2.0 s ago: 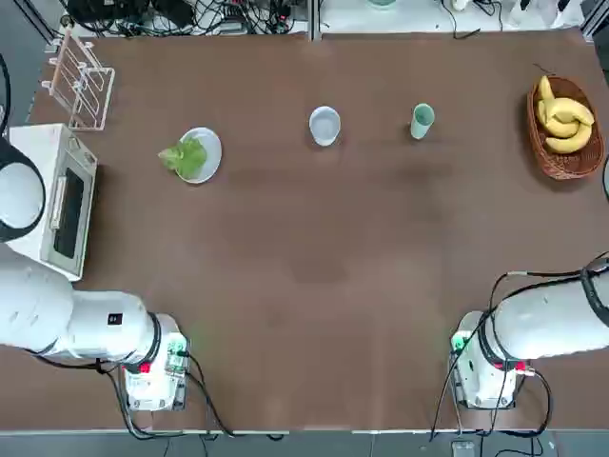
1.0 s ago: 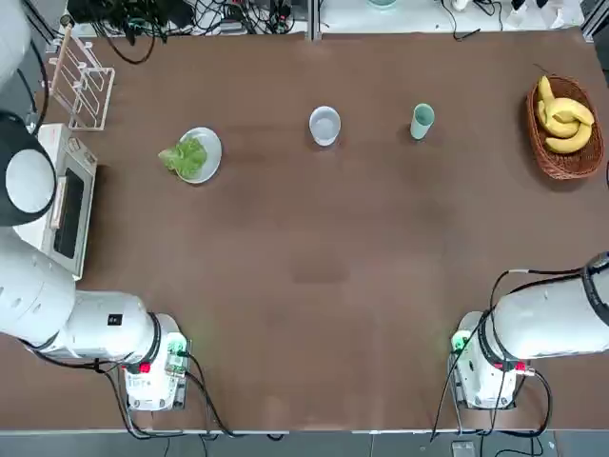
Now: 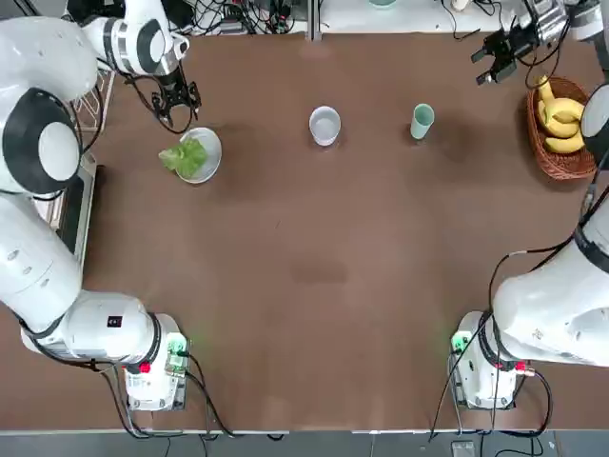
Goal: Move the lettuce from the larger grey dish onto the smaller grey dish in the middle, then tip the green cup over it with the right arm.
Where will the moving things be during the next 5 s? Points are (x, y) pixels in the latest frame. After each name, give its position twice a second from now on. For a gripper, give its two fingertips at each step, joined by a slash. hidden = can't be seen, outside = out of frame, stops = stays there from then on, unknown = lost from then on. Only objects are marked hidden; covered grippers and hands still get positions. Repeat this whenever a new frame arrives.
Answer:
green lettuce leaf: (185, 157) (185, 157) (185, 157) (185, 157) (186, 157) (188, 145) (216, 110) (278, 116) (313, 118) (320, 118) (321, 118)
left gripper: (170, 125)/(197, 118) (170, 142)/(195, 134) (163, 151)/(186, 143) (171, 154)/(189, 146) (177, 152)/(183, 149) (183, 135)/(188, 132) (208, 100)/(214, 98) (272, 106)/(278, 104) (307, 111)/(313, 110) (313, 112)/(319, 110) (313, 111)/(319, 109)
right gripper: (473, 59)/(479, 82) (463, 77)/(466, 102) (454, 85)/(456, 112) (443, 99)/(446, 127) (434, 109)/(438, 136) (432, 111)/(435, 139) (427, 114)/(430, 142) (423, 117)/(425, 143) (418, 119)/(421, 145) (415, 121)/(418, 144) (413, 123)/(415, 143)

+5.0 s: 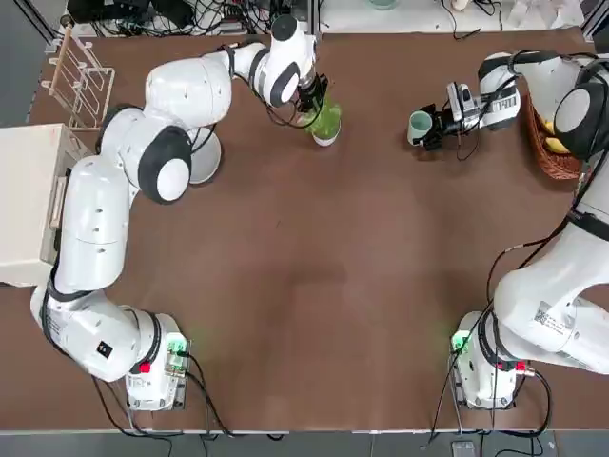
green cup: (419, 128) (414, 120) (409, 108) (402, 90) (388, 84) (373, 86) (357, 93) (352, 99) (352, 103) (350, 105) (348, 109)
left gripper: (313, 111)/(319, 109) (306, 109)/(324, 97) (297, 91)/(322, 70) (246, 63)/(273, 47) (179, 43)/(212, 36) (145, 41)/(180, 36) outside outside outside outside outside
right gripper: (413, 123)/(415, 143) (408, 115)/(410, 135) (402, 103)/(404, 122) (394, 86)/(398, 106) (381, 82)/(385, 101) (366, 86)/(370, 102) (352, 93)/(354, 108) (347, 99)/(348, 114) (347, 103)/(347, 117) (345, 105)/(344, 118) (344, 108)/(341, 121)

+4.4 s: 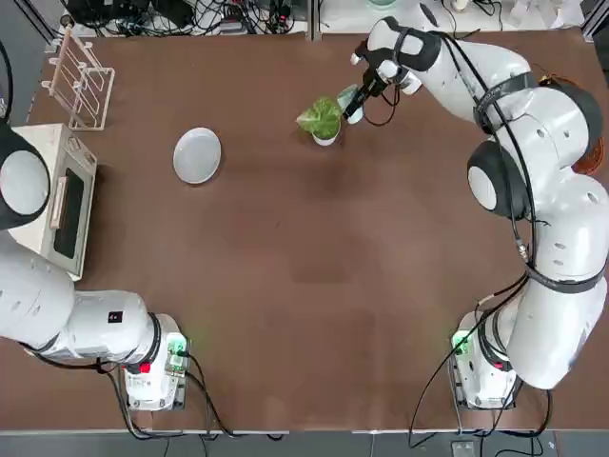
green cup: (350, 104) (348, 108) (346, 113) (344, 116) (342, 114) (341, 116) (339, 117) (338, 117) (338, 119) (337, 121) (337, 124)
right gripper: (345, 104)/(344, 117) (344, 107)/(342, 121) (343, 111)/(339, 124) (343, 115)/(337, 127) (342, 113)/(335, 125) (342, 116)/(333, 126) (343, 118)/(332, 126) (343, 118)/(330, 126) (344, 120)/(330, 127) (345, 123)/(329, 128) (347, 125)/(328, 129)

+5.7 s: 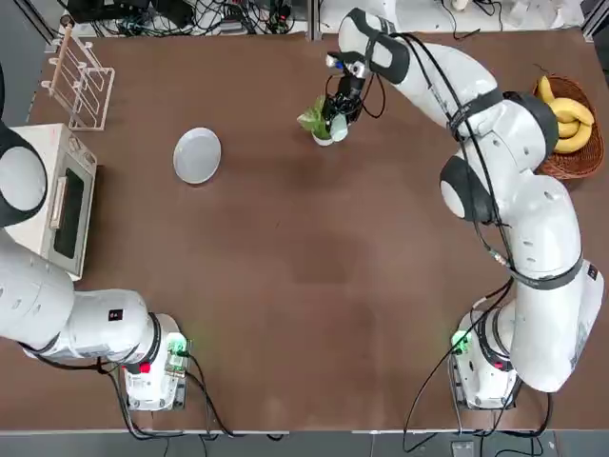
green cup: (337, 125) (337, 124) (337, 125) (337, 125) (347, 119) (372, 108) (397, 96) (423, 96) (449, 112) (466, 135) (471, 154)
right gripper: (347, 127)/(327, 129) (348, 127)/(327, 128) (348, 128)/(326, 128) (348, 129)/(325, 127) (356, 123)/(338, 123) (376, 110)/(368, 117) (396, 97)/(398, 110) (418, 95)/(425, 113) (442, 108)/(447, 129) (458, 129)/(464, 152) (462, 147)/(467, 170)

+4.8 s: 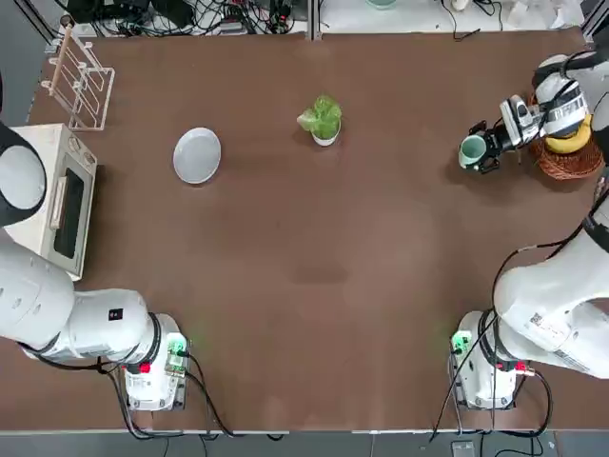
right gripper: (462, 145)/(468, 168) (462, 151)/(466, 174) (465, 147)/(473, 176) (469, 143)/(479, 177) (481, 140)/(494, 171) (503, 112)/(513, 141) (498, 88)/(503, 115) (488, 71)/(487, 95) (487, 61)/(481, 75) (484, 48)/(477, 60) (485, 34)/(479, 48)

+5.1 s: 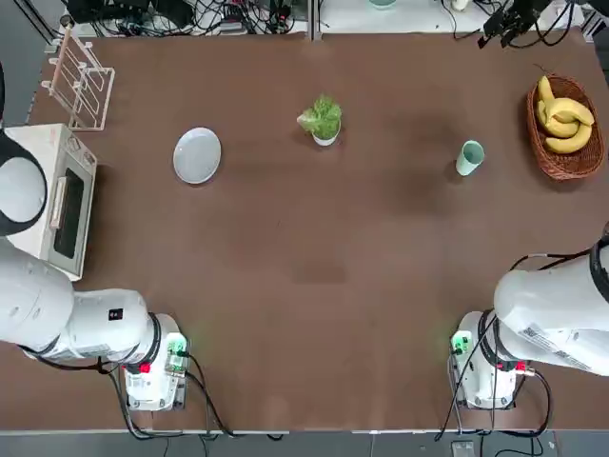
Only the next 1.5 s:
right gripper: (485, 31)/(480, 46) (480, 16)/(484, 28) (482, 18)/(513, 14) (501, 20)/(537, 15)

